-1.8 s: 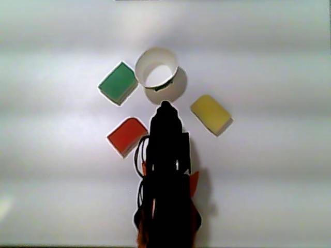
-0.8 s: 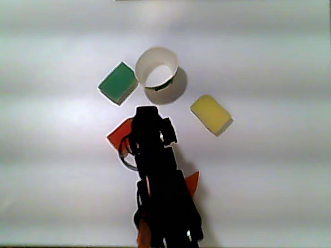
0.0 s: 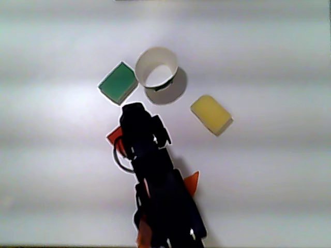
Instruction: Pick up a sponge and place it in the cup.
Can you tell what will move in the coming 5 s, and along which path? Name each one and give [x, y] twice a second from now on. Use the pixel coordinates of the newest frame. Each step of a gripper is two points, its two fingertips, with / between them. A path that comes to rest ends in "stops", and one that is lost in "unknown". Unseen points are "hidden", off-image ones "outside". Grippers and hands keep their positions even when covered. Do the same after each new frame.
red sponge: [128, 136] [128, 136] [128, 136] hidden [128, 129] [130, 120] [140, 92] [153, 58] [157, 53] [159, 56] [155, 62]
black robot gripper: [134, 109]/[142, 139] [129, 116]/[139, 147] [124, 119]/[135, 148] [120, 123]/[132, 147] [122, 129]/[130, 143] [124, 121]/[130, 132] [133, 92]/[139, 103] [146, 59]/[150, 69] [151, 54]/[155, 64] [152, 56]/[156, 67] [148, 61]/[152, 73]

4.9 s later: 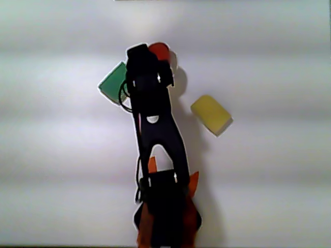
red sponge: [154, 62] [157, 62] [157, 70] stops
black robot gripper: [148, 63]/[152, 73] [146, 56]/[152, 73] [145, 52]/[152, 75] [144, 51]/[150, 73] [147, 56]/[150, 72] [153, 71]/[154, 76] [160, 77]/[160, 82] [161, 86]/[162, 90] [162, 95]/[163, 99] [163, 103]/[164, 107] [161, 122]/[161, 125]

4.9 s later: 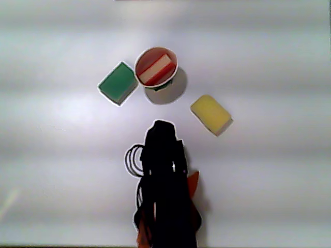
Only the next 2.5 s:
black robot gripper: [160, 121]/[160, 125] [164, 123]/[164, 127] [172, 123]/[172, 127] stops

